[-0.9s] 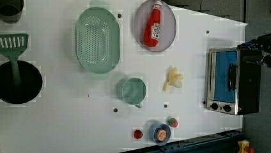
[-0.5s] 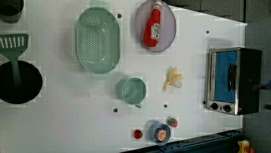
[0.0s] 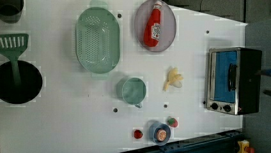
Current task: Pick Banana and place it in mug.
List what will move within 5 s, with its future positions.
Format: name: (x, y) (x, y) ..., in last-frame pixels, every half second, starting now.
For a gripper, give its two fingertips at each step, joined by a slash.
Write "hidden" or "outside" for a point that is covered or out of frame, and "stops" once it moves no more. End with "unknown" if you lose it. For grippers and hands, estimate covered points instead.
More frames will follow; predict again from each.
peeled toy banana: (174, 79) (174, 79) (174, 79) (174, 79) (174, 78) (179, 76) (197, 76) (237, 75) (239, 79) (189, 85) (159, 86)
black robot gripper: (256, 73)/(264, 92) (216, 78)/(223, 87) (178, 82)/(185, 83) (168, 84)/(177, 84) (169, 82)/(173, 83) (173, 80)/(177, 81) (191, 81)/(194, 82) (229, 82)/(233, 83) (231, 87)/(235, 89) (182, 93)/(186, 94) (153, 93)/(156, 94)

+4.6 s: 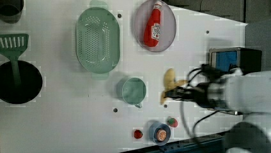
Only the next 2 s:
peeled toy banana: (172, 86) (154, 86) (138, 85) (135, 89) (132, 91)
black robot gripper: (165, 94)/(169, 96) (148, 92)/(151, 94) (132, 91)/(136, 92) (135, 88)/(142, 90) (150, 88)/(158, 90)

